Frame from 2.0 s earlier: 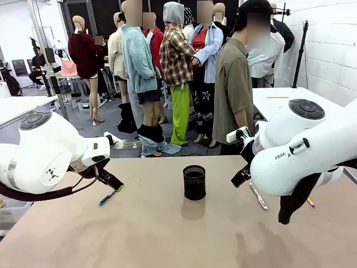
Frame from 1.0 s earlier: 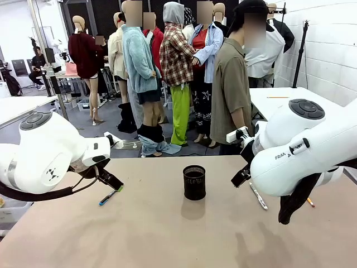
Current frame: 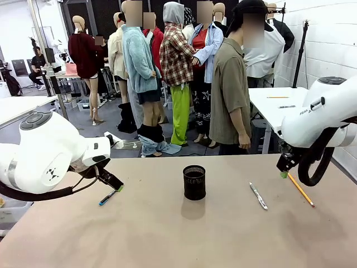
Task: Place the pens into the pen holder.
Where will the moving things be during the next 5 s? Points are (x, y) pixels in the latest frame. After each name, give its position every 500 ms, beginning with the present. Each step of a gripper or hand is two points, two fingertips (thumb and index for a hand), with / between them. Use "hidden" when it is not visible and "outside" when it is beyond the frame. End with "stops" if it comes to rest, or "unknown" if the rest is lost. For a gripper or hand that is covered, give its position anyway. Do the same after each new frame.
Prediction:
long orange pencil: (301, 190) (301, 190) (301, 190) (301, 190) (289, 181) (264, 159) (233, 141) (210, 142) (192, 142) (188, 145) (186, 156)
hand on the left: (250, 146)/(246, 149) (253, 141)/(249, 144) (274, 127)/(272, 131) (298, 112)/(301, 115) (292, 105)/(295, 108) (275, 89)/(278, 92) (262, 87)/(265, 90) outside outside outside outside
robot's right gripper: (305, 170)/(283, 176) (310, 183)/(289, 187) (310, 189)/(291, 192) (304, 191)/(296, 192) (297, 189)/(296, 190) (271, 164)/(270, 165) (228, 132)/(228, 133) (198, 142)/(198, 143) (193, 145)/(193, 146) (187, 149)/(187, 150) (185, 158)/(185, 159)

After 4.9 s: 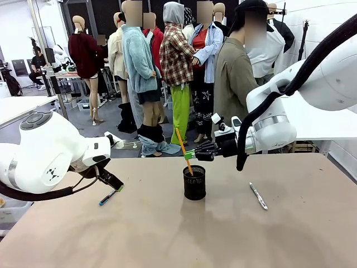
long orange pencil: (185, 152) (189, 170) stops
white pen with grey grip: (258, 196) (258, 196) (258, 196) (258, 196) (258, 196) (258, 196) (258, 196) (258, 196) (256, 196) (250, 194) (235, 180)
short orange pencil: hidden hidden hidden hidden hidden hidden hidden (238, 114) (239, 124) (235, 131) (226, 136)
black and white pen: hidden hidden hidden hidden hidden hidden hidden (239, 116) (239, 126) (236, 134) (227, 139)
hand on the right: outside outside outside outside outside outside outside (233, 115)/(236, 118) outside (226, 137)/(229, 141) (222, 137)/(223, 142)
robot's right gripper: (185, 156)/(185, 157) (188, 164)/(188, 166) (200, 155)/(199, 161) (242, 143)/(235, 148) (251, 164)/(241, 169) (258, 179)/(246, 184) (257, 192)/(244, 195) (262, 193)/(248, 196) (259, 196)/(250, 198) (254, 196)/(252, 197) (239, 182)/(238, 183)

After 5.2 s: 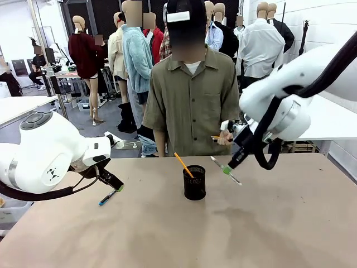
white pen with grey grip: (226, 171) (219, 167) (215, 163) (220, 159) (251, 159) (298, 162) (290, 155) (245, 141) (209, 136) (195, 146) (195, 160)
short orange pencil: (223, 137) (223, 135) (221, 134) (205, 134) (196, 149) (193, 173) (192, 183) stops
black and white pen: (224, 140) (224, 138) (221, 137) (202, 138) (195, 151) (195, 174) (195, 183) stops
hand on the right: (219, 137)/(219, 142) (220, 135)/(217, 140) (216, 132)/(212, 137) (196, 125)/(196, 131) (187, 131)/(190, 137) (187, 145)/(190, 152) outside outside outside outside outside
robot's right gripper: (227, 171)/(226, 172) (219, 169)/(220, 171) (211, 163)/(212, 164) (210, 158)/(210, 160) (277, 159)/(278, 161) (318, 164)/(319, 166) (297, 155)/(298, 156) (242, 133)/(242, 135) (203, 138)/(202, 139) (193, 148)/(193, 149) (193, 159)/(193, 160)

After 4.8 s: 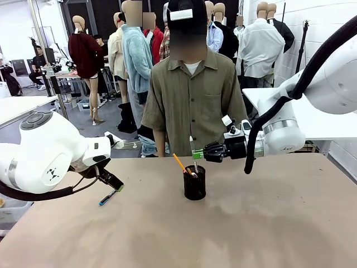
white pen with grey grip: (194, 155) (196, 168) (197, 174) stops
robot's left gripper: (120, 189)/(104, 178) (120, 189)/(104, 178) (120, 189)/(104, 178) (120, 189)/(104, 178) (120, 189)/(104, 178) (120, 189)/(104, 178) (118, 186)/(102, 177) (124, 184)/(109, 179) (121, 191)/(106, 185) (123, 197)/(109, 191) (120, 194)/(113, 191)
robot's right gripper: (193, 155)/(193, 156) (195, 162)/(195, 164) (204, 151)/(204, 158) (245, 139)/(240, 145) (271, 149)/(262, 152) (284, 152)/(271, 155) stops

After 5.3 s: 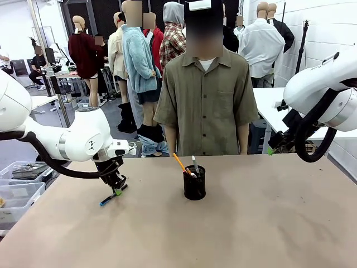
blue and black pen: (114, 195) (116, 190) (133, 169) (151, 153) (170, 141) (176, 136) (188, 135) (195, 147) (196, 153) (197, 156) (197, 167)
robot's left gripper: (119, 193)/(116, 192) (119, 191)/(118, 190) (138, 163)/(136, 162) (156, 143)/(155, 143) (173, 137)/(172, 136) (181, 129)/(181, 128) (190, 132)/(190, 132) (199, 146)/(198, 145) (199, 150)/(199, 149) (200, 154)/(200, 153) (200, 156)/(199, 155)
robot's right gripper: (287, 149)/(269, 153) (286, 151)/(268, 155) (267, 156)/(251, 159) (273, 154)/(257, 157) stops

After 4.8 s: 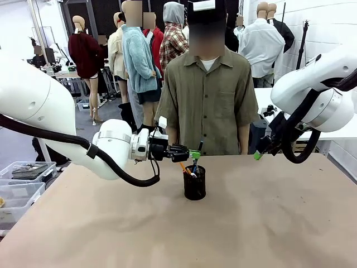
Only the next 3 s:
blue and black pen: (197, 158) (196, 180) stops
robot's left gripper: (199, 156)/(199, 155) (200, 158)/(198, 154) (194, 153)/(192, 145) (161, 136)/(157, 128) (125, 155)/(116, 149) (98, 169)/(84, 162) (100, 170)/(86, 163)

